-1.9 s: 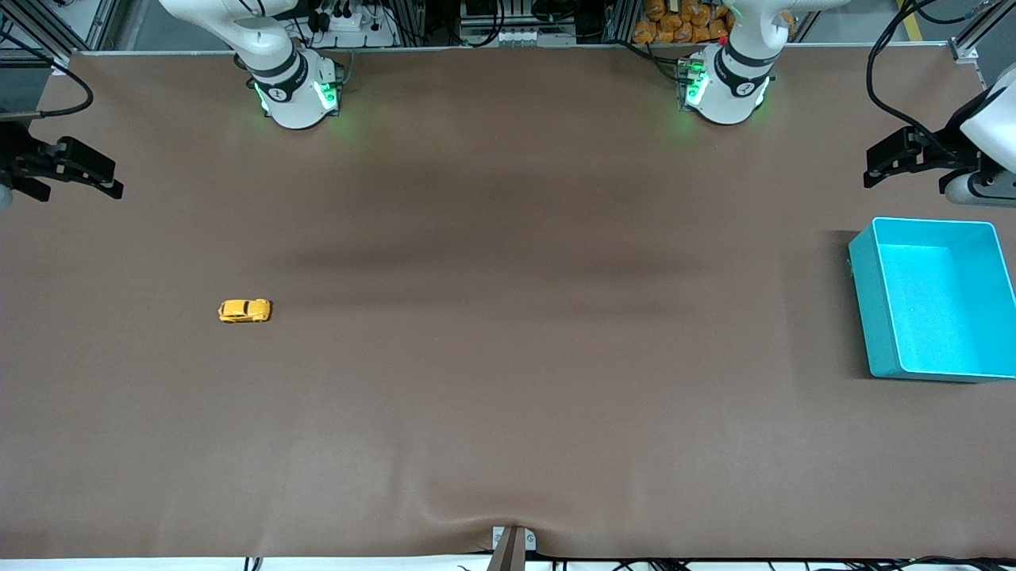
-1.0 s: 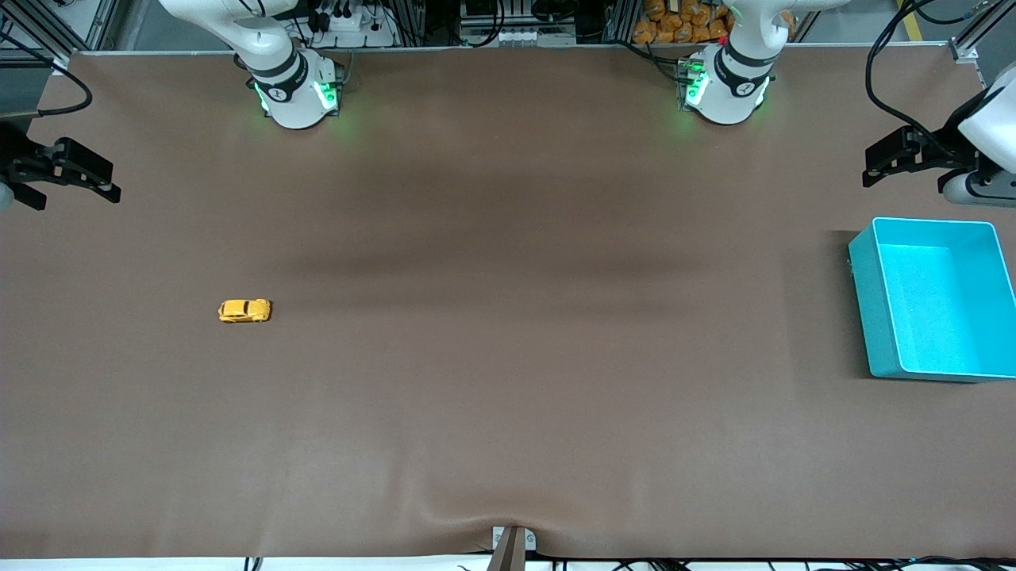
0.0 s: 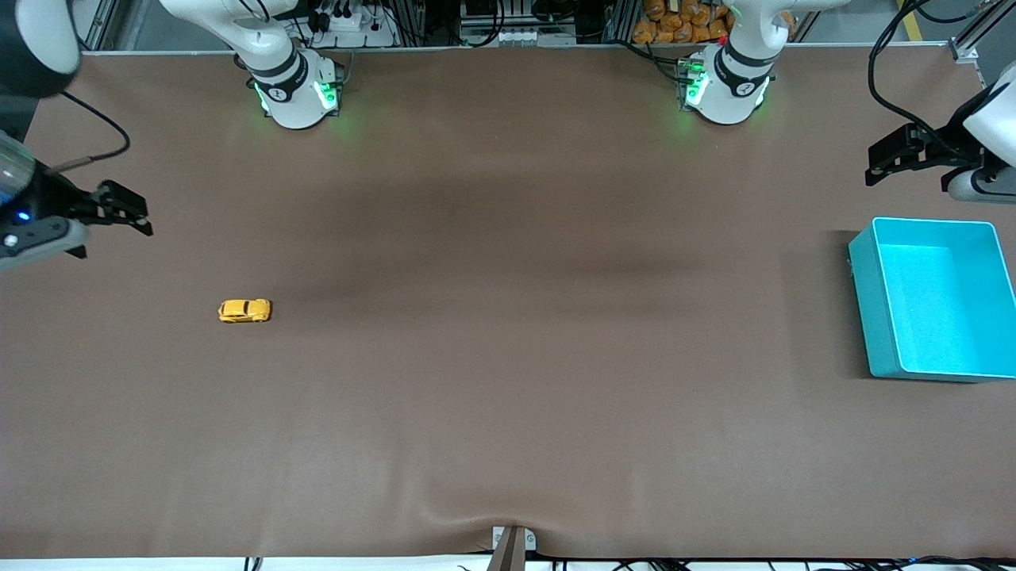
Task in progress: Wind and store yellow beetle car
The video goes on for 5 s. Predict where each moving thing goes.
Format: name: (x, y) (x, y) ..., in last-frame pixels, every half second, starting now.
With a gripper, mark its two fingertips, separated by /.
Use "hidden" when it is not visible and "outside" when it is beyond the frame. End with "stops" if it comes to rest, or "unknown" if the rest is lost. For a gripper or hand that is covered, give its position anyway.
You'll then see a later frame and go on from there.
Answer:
yellow toy beetle car: (244, 311) (244, 311) (244, 311) (244, 311) (244, 311) (244, 311) (244, 311) (244, 310) (243, 310) (235, 311) (216, 312)
robot's left gripper: (871, 179)/(940, 184) (873, 179)/(942, 184) (877, 179)/(946, 184) (878, 182)/(947, 187) (880, 187)/(950, 191) (880, 187)/(951, 191) (880, 187)/(951, 191) (881, 187)/(951, 192) (881, 191)/(951, 196) (890, 192)/(963, 195) (894, 190)/(967, 192)
robot's right gripper: (90, 254)/(149, 232) (150, 289)/(189, 250) (199, 312)/(215, 268) (213, 324)/(222, 281) (221, 323)/(226, 282) (230, 322)/(234, 285) (239, 319)/(241, 289) (242, 315)/(244, 296) (241, 316)/(243, 299) (234, 316)/(236, 300) (213, 318)/(214, 302)

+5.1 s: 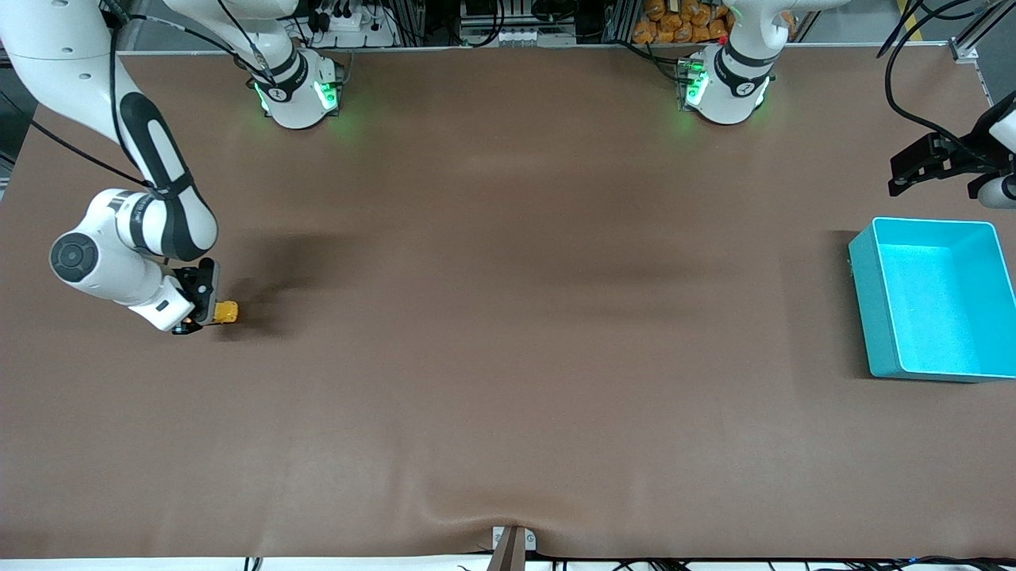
yellow toy beetle car: (213, 312) (194, 314) (178, 315) (163, 316) (153, 316) (146, 316) (154, 316) (198, 310) (375, 285) (566, 247) (746, 210)
robot's right gripper: (209, 318)/(211, 302) (190, 320)/(192, 303) (173, 320)/(177, 304) (157, 320)/(161, 304) (146, 320)/(150, 304) (141, 322)/(144, 305) (140, 323)/(144, 305) (132, 334)/(140, 294) (121, 337)/(131, 295) (112, 330)/(123, 289) (110, 330)/(122, 288)

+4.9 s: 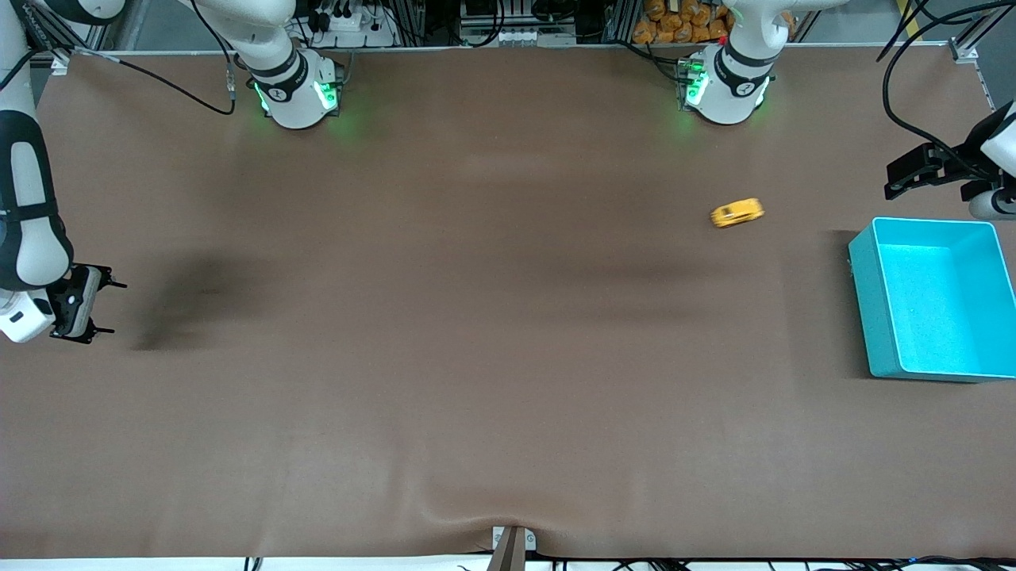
yellow toy beetle car: (737, 213) (821, 189) (843, 182) stops
robot's left gripper: (890, 193)/(960, 194) (891, 195)/(960, 196) (891, 197)/(961, 198) (890, 199)/(959, 199) (895, 216)/(966, 217) (900, 218)/(964, 214) (889, 210)/(946, 201) (876, 212)/(920, 186) (877, 209)/(902, 171) (885, 209)/(894, 168) (886, 197)/(887, 158)
robot's right gripper: (111, 329)/(122, 288) (107, 334)/(119, 292) (110, 336)/(122, 294) (108, 344)/(122, 300) (112, 350)/(128, 305) (92, 351)/(116, 305) (95, 342)/(123, 297) (85, 327)/(128, 282) (59, 282)/(113, 247) (63, 245)/(116, 213) (84, 226)/(139, 201)

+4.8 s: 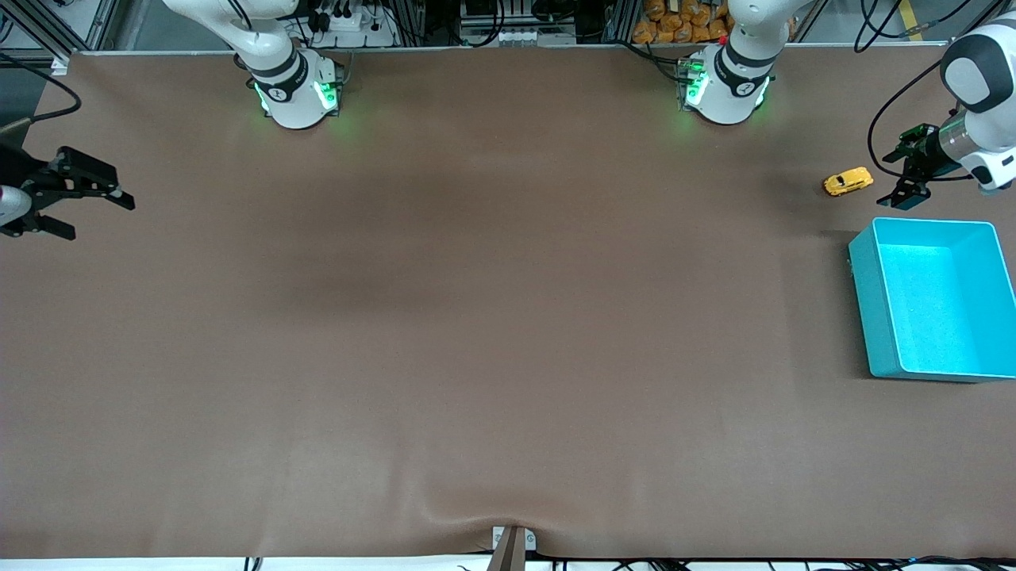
yellow toy beetle car: (848, 181) (848, 181) (848, 181) (848, 181) (848, 181) (848, 181) (848, 181) (848, 181) (852, 182) (878, 169) (927, 156)
robot's left gripper: (882, 203)/(886, 164) (883, 192)/(881, 155) (873, 195)/(868, 160) (865, 198)/(860, 163) (865, 195)/(859, 161) (859, 194)/(852, 160) (857, 195)/(851, 163) (854, 189)/(851, 172) (859, 190)/(857, 173) (882, 178)/(881, 161) (940, 161)/(942, 142)
robot's right gripper: (77, 233)/(131, 205) (76, 217)/(134, 197) (83, 207)/(142, 192) (83, 203)/(141, 191) (81, 202)/(140, 192) (81, 202)/(140, 191) stops

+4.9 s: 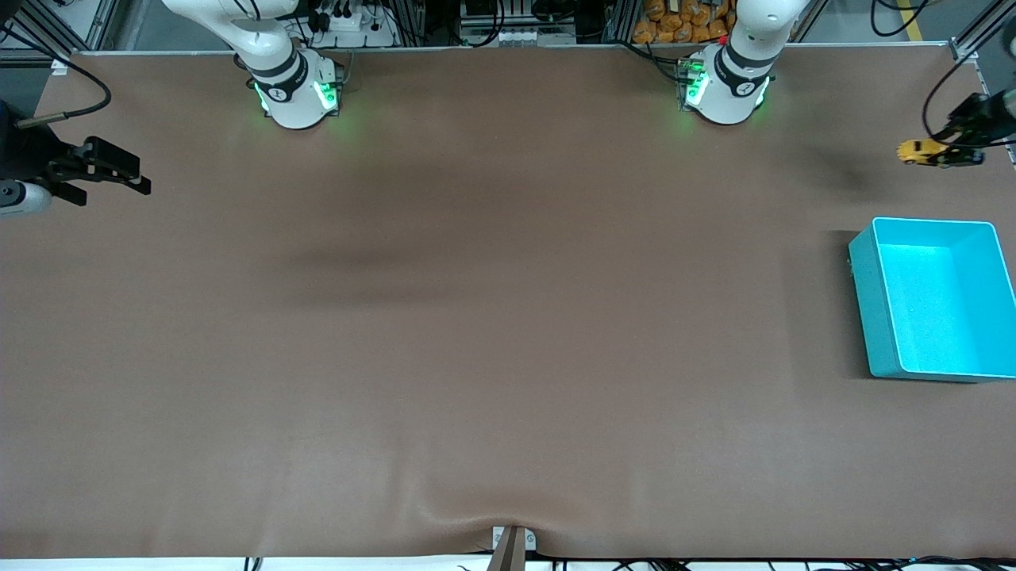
yellow toy beetle car: (924, 152) (952, 186) (958, 237) (948, 271) (944, 285) (935, 293) (924, 298) stops
robot's left gripper: (932, 162)/(933, 143) (959, 194)/(969, 175) (965, 244)/(983, 230) (935, 280)/(956, 271) (933, 290)/(956, 285) (931, 291)/(953, 288) (920, 297)/(944, 294) (933, 306)/(982, 298) (976, 302)/outside (956, 282)/outside (940, 227)/(1012, 225)
robot's right gripper: (89, 199)/(147, 188) (87, 199)/(146, 188) (83, 200)/(142, 189) (81, 200)/(140, 189) (78, 199)/(138, 189) (71, 199)/(131, 190) (67, 199)/(128, 189) (61, 199)/(122, 189) (61, 198)/(122, 189) (52, 198)/(114, 189) (42, 197)/(104, 189)

